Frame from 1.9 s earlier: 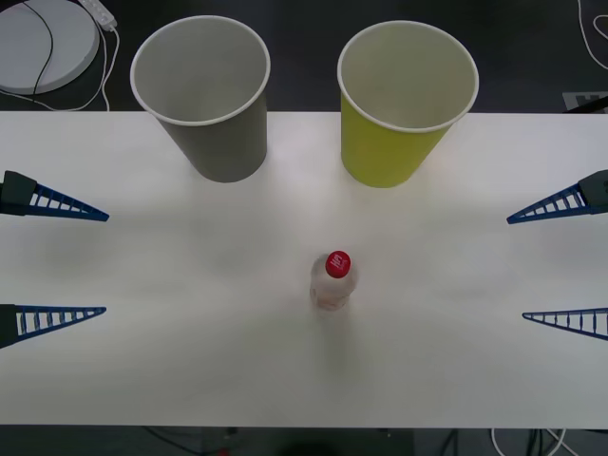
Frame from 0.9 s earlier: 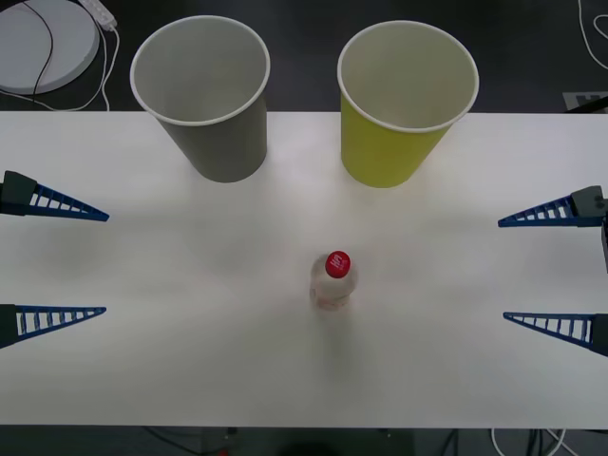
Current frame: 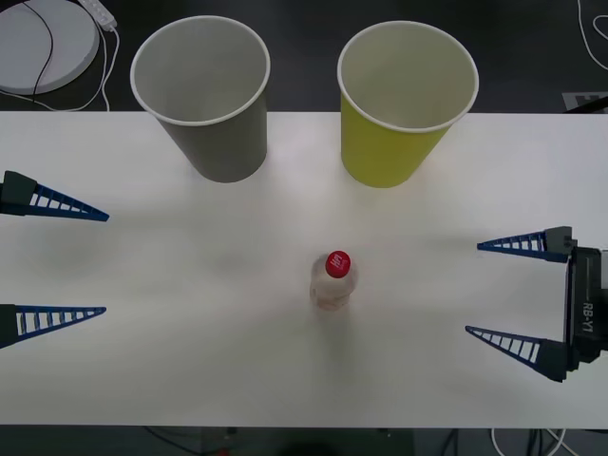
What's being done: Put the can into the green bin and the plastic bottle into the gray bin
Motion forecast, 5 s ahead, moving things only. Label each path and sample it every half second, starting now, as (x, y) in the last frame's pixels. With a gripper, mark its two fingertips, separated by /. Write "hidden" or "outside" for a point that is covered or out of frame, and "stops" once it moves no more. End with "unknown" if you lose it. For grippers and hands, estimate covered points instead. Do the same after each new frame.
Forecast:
clear plastic bottle with red cap: (333, 281) (333, 281) (333, 281) (333, 281) (333, 281) (333, 281) (333, 282) (333, 283) (333, 282) (338, 281) (351, 270)
robot's right gripper: (471, 327)/(480, 251) (421, 320)/(437, 251) (399, 317)/(412, 250) (375, 318)/(386, 252) (346, 314)/(358, 248) (322, 312)/(334, 246) (308, 315)/(320, 249) (305, 310)/(316, 256) (309, 289)/(312, 273) (313, 287)/(317, 271) (325, 272)/(329, 256)

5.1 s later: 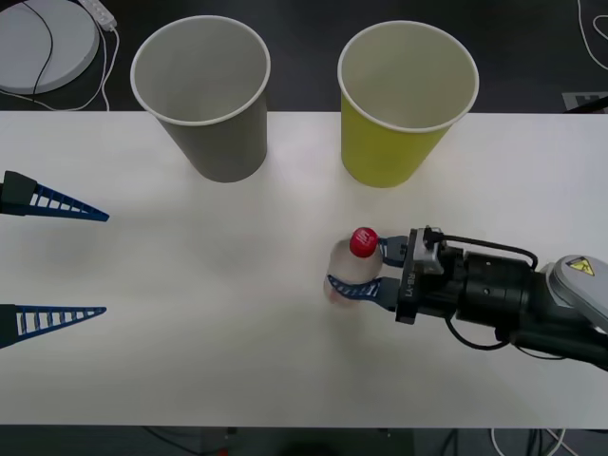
clear plastic bottle with red cap: (352, 269) (376, 249) (400, 230) (412, 209) (416, 186) (383, 151) (360, 111) (340, 83) (313, 59) (276, 40) (252, 18)
robot's right gripper: (328, 270)/(332, 254) (354, 253)/(359, 237) (370, 233)/(376, 216) (397, 197)/(404, 180) (378, 189)/(386, 170) (346, 165)/(354, 146) (323, 124)/(331, 107) (310, 93)/(318, 77) (276, 69)/(285, 53) (240, 44)/(250, 30) (220, 26)/(232, 15)

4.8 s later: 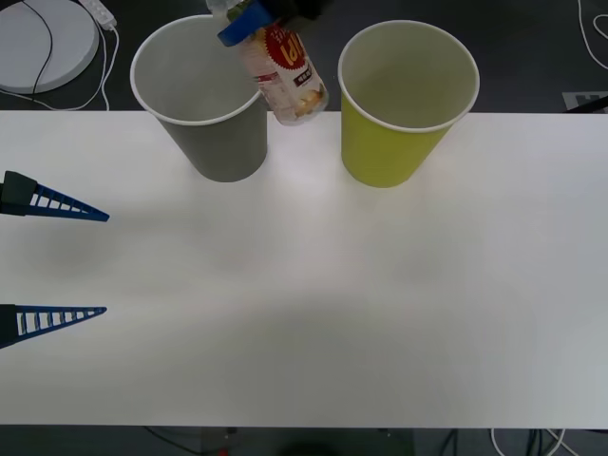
clear plastic bottle with red cap: (259, 26) (240, 6) (220, 3) (202, 4) (185, 7) (171, 13) (193, 94) (211, 100) (206, 102) stops
robot's right gripper: (227, 33)/(237, 21) (212, 11)/outside (192, 1)/outside (173, 6)/outside (156, 9)/outside (144, 16)/(158, 4) (126, 31)/outside (120, 36)/outside (120, 39)/outside (144, 44)/outside (183, 51)/(225, 1)

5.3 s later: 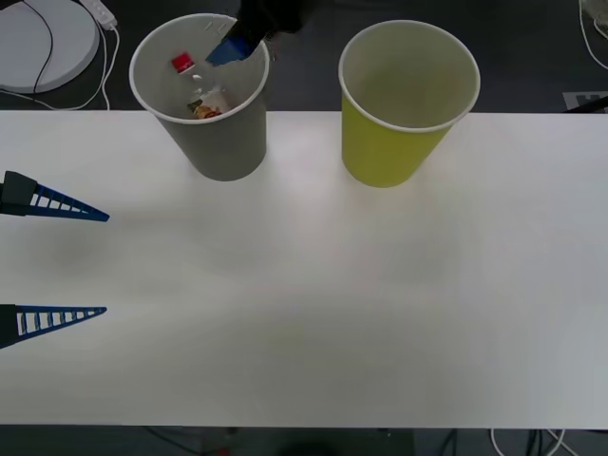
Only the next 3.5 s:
robot's right gripper: (213, 58)/(251, 6) (280, 84)/(309, 24) (345, 132)/(369, 63) (405, 191)/(422, 115) (454, 241)/(464, 161) (507, 278)/(503, 195) (532, 298)/(525, 213) (541, 306)/(532, 220)

